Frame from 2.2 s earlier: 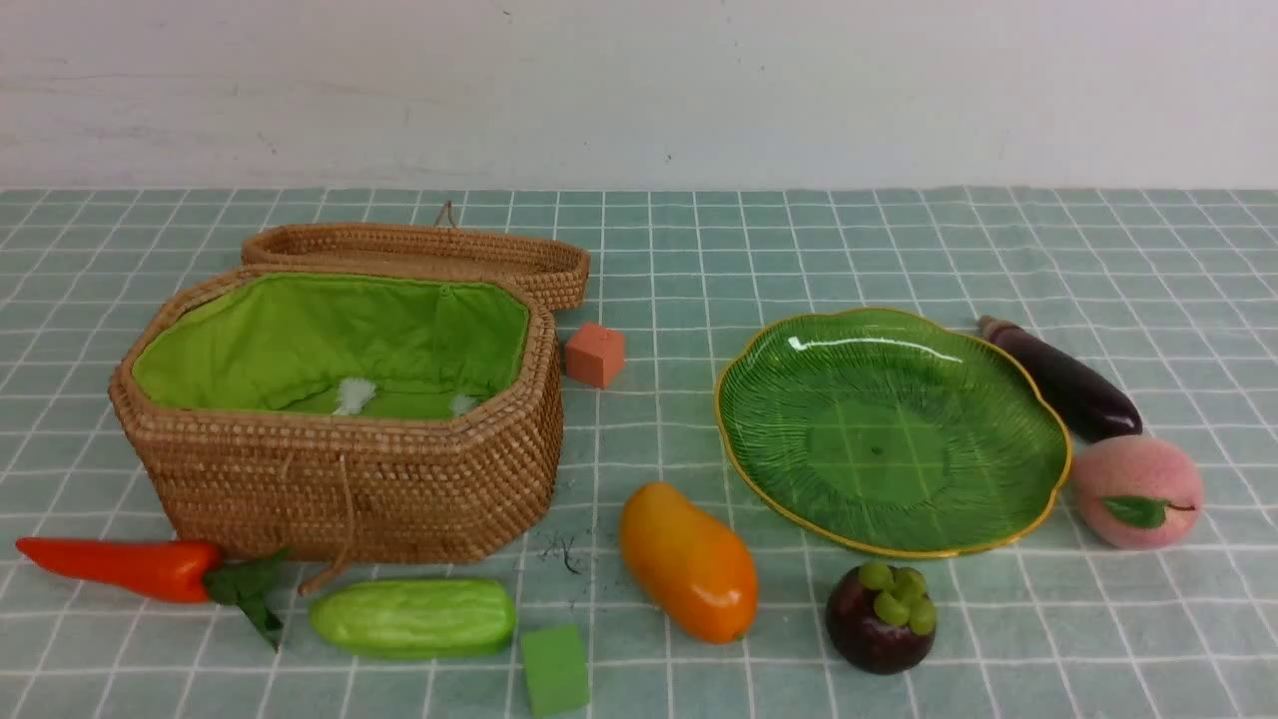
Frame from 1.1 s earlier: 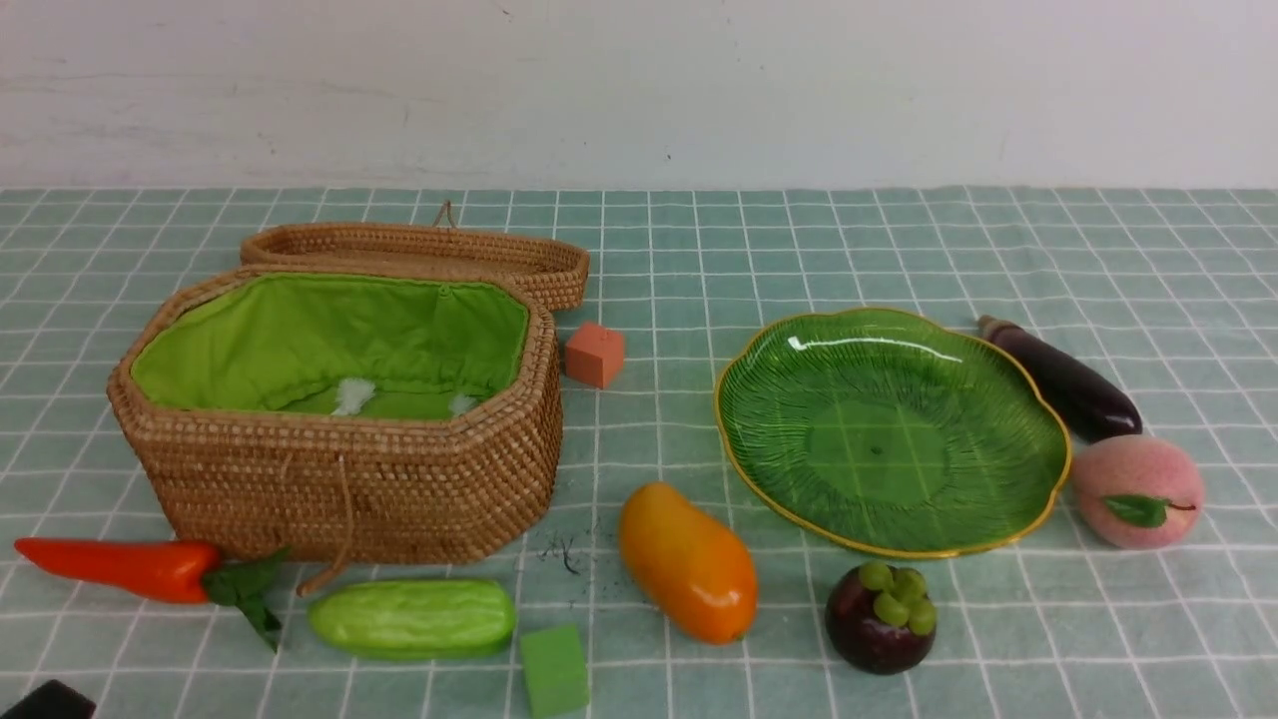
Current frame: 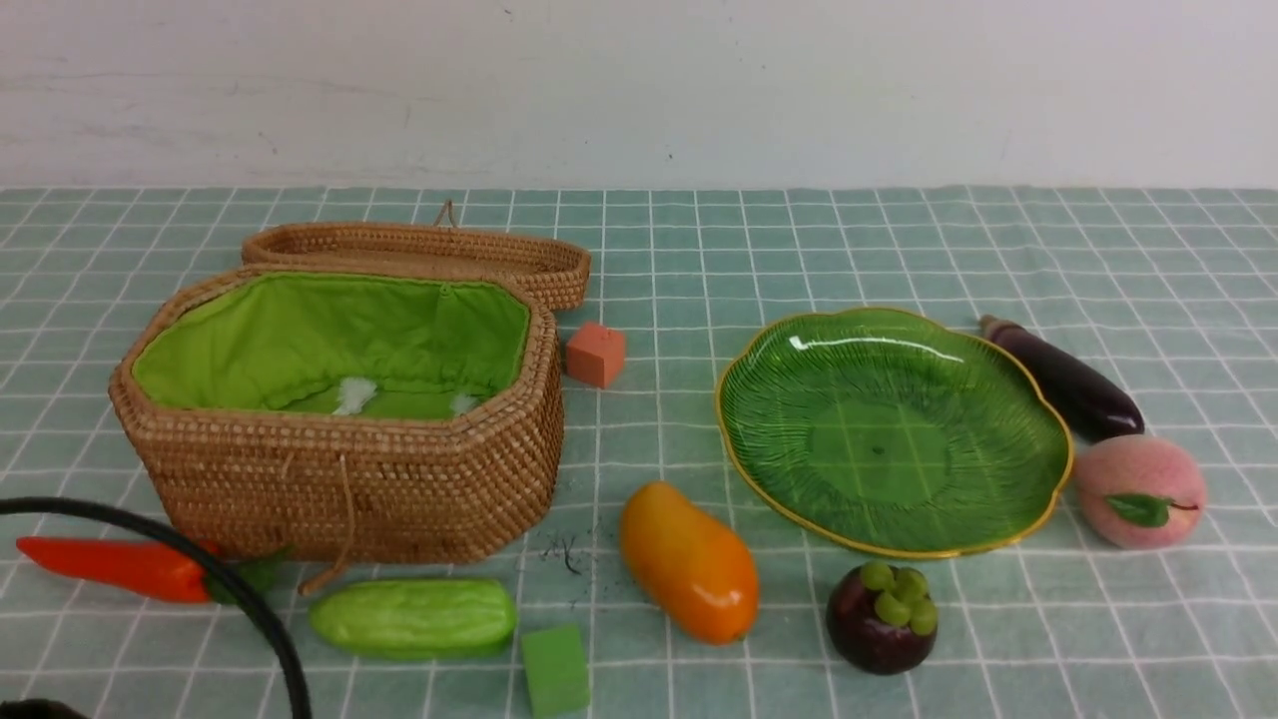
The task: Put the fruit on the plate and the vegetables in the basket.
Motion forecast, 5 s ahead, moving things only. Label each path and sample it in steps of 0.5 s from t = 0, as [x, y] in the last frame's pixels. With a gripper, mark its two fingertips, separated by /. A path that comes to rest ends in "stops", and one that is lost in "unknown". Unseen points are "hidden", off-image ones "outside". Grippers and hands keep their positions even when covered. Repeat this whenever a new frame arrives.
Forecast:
red pepper with green leaves: [156, 575] [156, 575] [156, 575] [152, 582] [148, 589] [106, 599] [8, 615] hidden [326, 328] [433, 399] [433, 399]
robot's left gripper: outside [100, 595]/[100, 595] [17, 574]/[20, 572] [37, 594]/[104, 532] [33, 595]/[92, 536] [50, 609]/[83, 579] outside [306, 169]/[326, 215] [458, 280]/[462, 319] [425, 230]/[466, 325] [417, 657]/[417, 657]

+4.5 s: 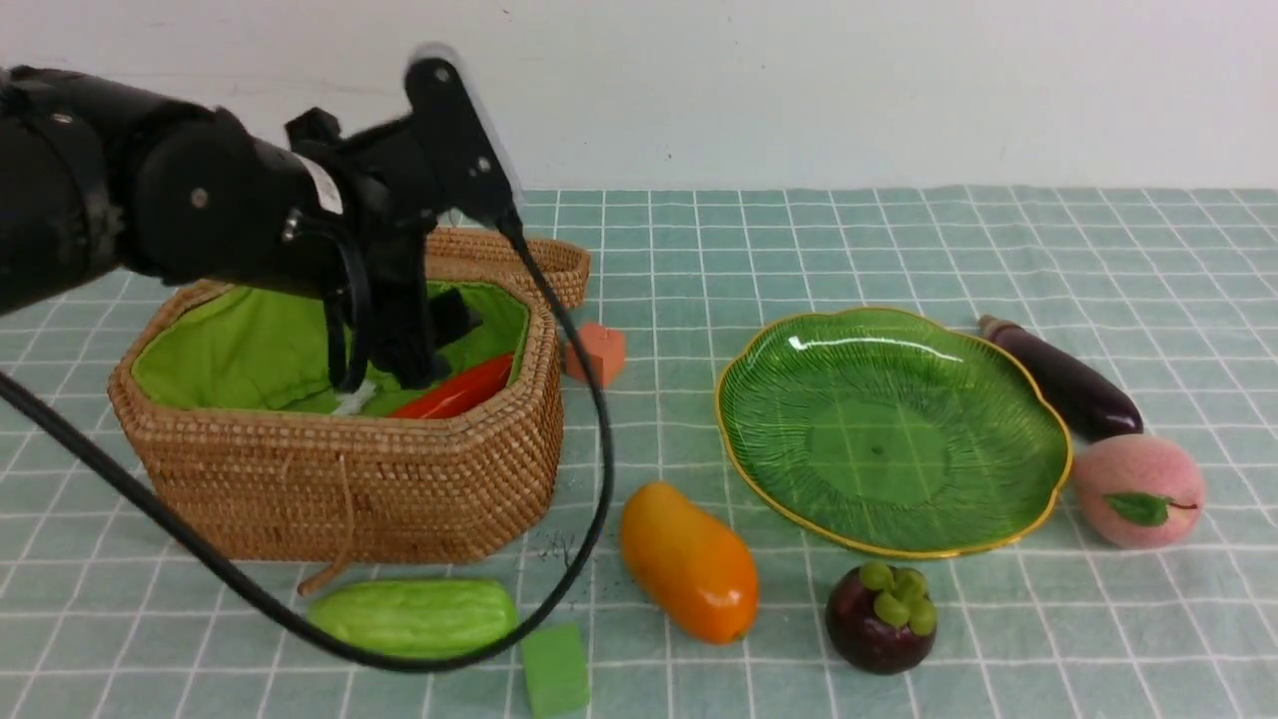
green cucumber: [413, 617] [413, 617] [413, 617] [425, 622] [441, 642] [449, 657] [448, 665] [436, 651] [354, 441] [321, 357] [339, 403]
robot's left gripper: [425, 230]/[466, 325] [417, 657]/[417, 657] [417, 587]/[433, 688] [436, 597]/[441, 652] [469, 637]/[470, 638] [452, 647]/[461, 676] [442, 605]/[477, 700] [434, 627]/[465, 698] [317, 285]/[356, 366] [298, 290]/[324, 368] [277, 310]/[345, 356]

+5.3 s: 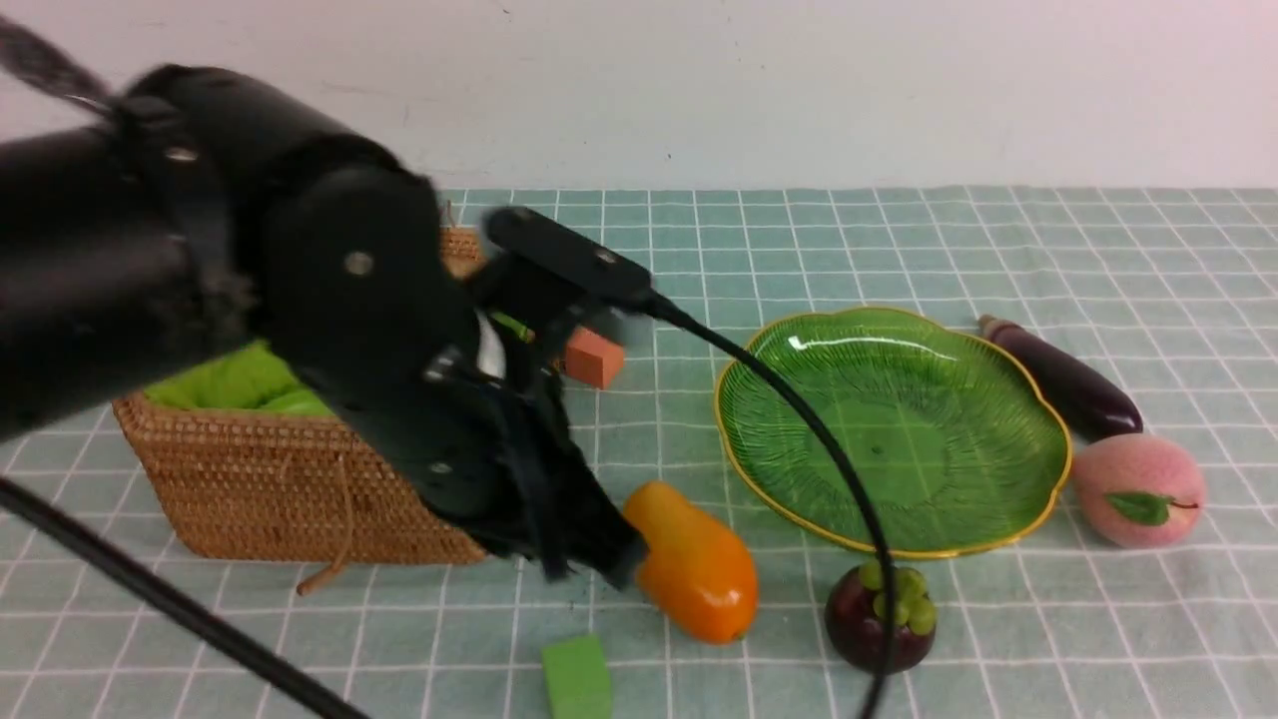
orange mango: [689, 563] [689, 563] [682, 582] [691, 556] [838, 426] [880, 419] [913, 417] stops
dark purple mangosteen: [881, 617] [881, 617] [881, 617] [881, 617] [881, 617] [881, 617] [881, 617] [881, 617] [881, 617] [864, 579] [836, 517]
robot's left gripper: [545, 532]/[545, 533] [628, 551]/[744, 560] [629, 558]/[731, 560] [628, 563]/[719, 576] [848, 348]/[936, 374] [828, 355]/[924, 395] [712, 163]/[713, 164] [327, 325]/[327, 325] [289, 617]/[289, 617] [293, 627]/[293, 627] [312, 583]/[312, 583]
robot's right gripper: outside outside outside outside outside outside outside [1052, 586]/[1083, 580] [850, 622]/[964, 608] [815, 644]/[909, 635] [787, 526]/[884, 526]

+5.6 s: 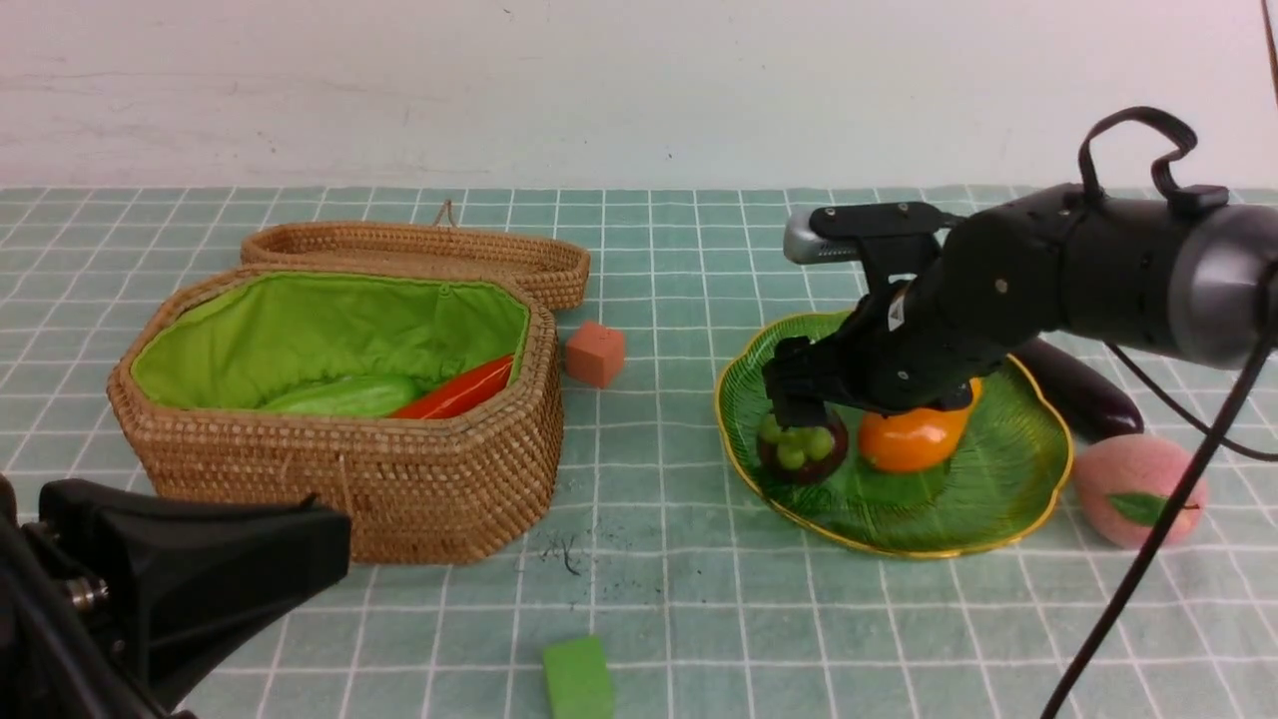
dark purple mangosteen: [803, 441] [843, 471] stops
pink peach: [1138, 491] [1138, 491] [1138, 491] [1138, 483] [1134, 480] [1149, 484] [1191, 472] [1224, 453] [1193, 455] [1180, 464] [1190, 480]
robot's left gripper: [332, 540]/[332, 540] [332, 547]/[332, 547] [330, 559]/[330, 559] [330, 559]/[330, 559] [330, 559]/[330, 559] [330, 560]/[331, 560] [343, 490]/[344, 491] [342, 501]/[343, 502] stops
robot's right gripper: [779, 411]/[873, 398] [1047, 418]/[1132, 408] [1132, 497]/[1232, 456] [1104, 514]/[1181, 458] [1105, 507]/[1169, 454] [1118, 494]/[1189, 444] [980, 359]/[982, 358] [1209, 380]/[1231, 379] [1145, 435]/[1246, 428] [1122, 442]/[1214, 437] [1151, 459]/[1245, 449]

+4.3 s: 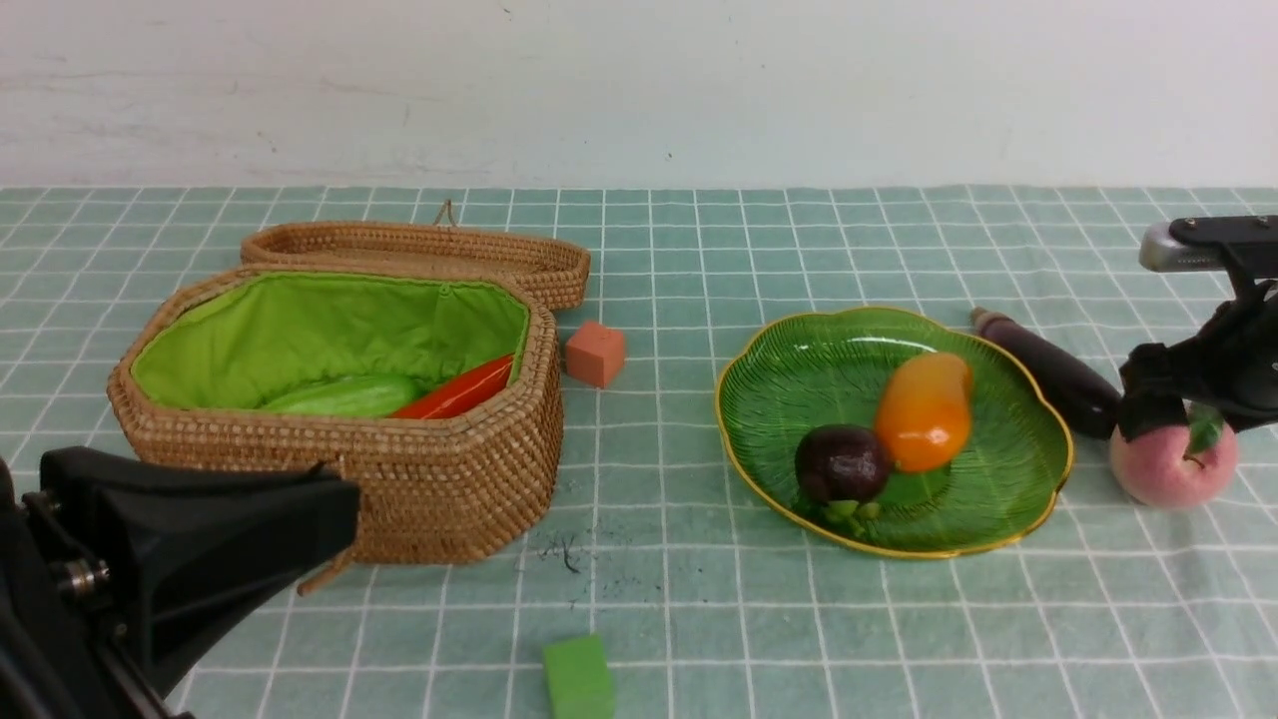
pink peach: [1174, 455] [1188, 477] [1192, 483] [1201, 483] [1166, 486] [1177, 490] [1175, 456] [1034, 393] [830, 358] [830, 377] [831, 372]
robot's right gripper: [1123, 436]/[1216, 429] [1140, 458]/[1233, 450] [1145, 462]/[1237, 453] [1152, 460]/[1250, 457] [1120, 461]/[1214, 458] [1129, 465]/[1221, 460] [1131, 468]/[1223, 462] [1011, 307]/[1098, 307] [786, 316]/[869, 306] [855, 316]/[923, 299] [1067, 338]/[1122, 337]

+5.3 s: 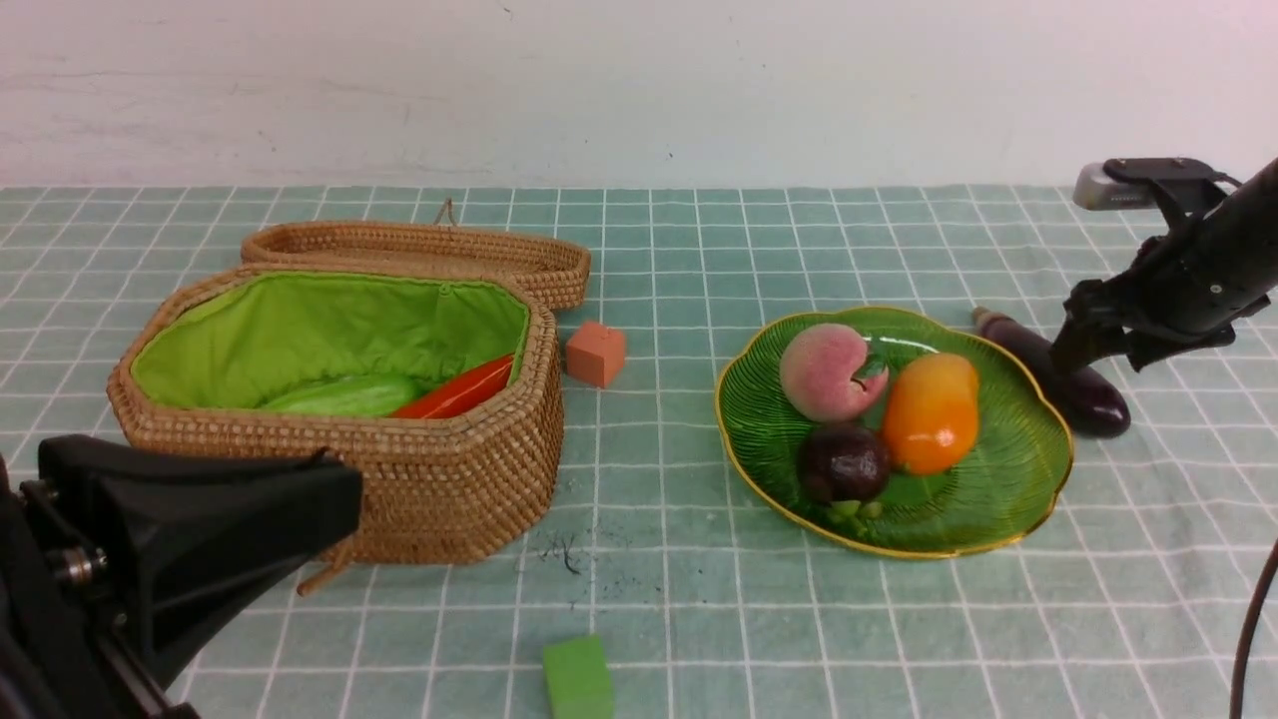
purple eggplant: [1054, 373] [1056, 373] [1062, 301] [1068, 224] hidden hidden hidden hidden hidden hidden hidden
robot's left gripper: [344, 494]/[346, 496] [345, 479]/[348, 481] [347, 449]/[350, 451] [337, 455]/[340, 457] [75, 377]/[79, 377] [26, 346]/[31, 346] [40, 487]/[40, 487] [70, 615]/[70, 615] [76, 637]/[77, 637] stops
robot's right gripper: [1056, 367]/[1122, 360] [1054, 399]/[1118, 390] [1059, 416]/[1104, 405] [1052, 273]/[1106, 264] [395, 233]/[440, 194] [486, 281]/[559, 243] [1006, 188]/[1007, 188] outside outside outside outside

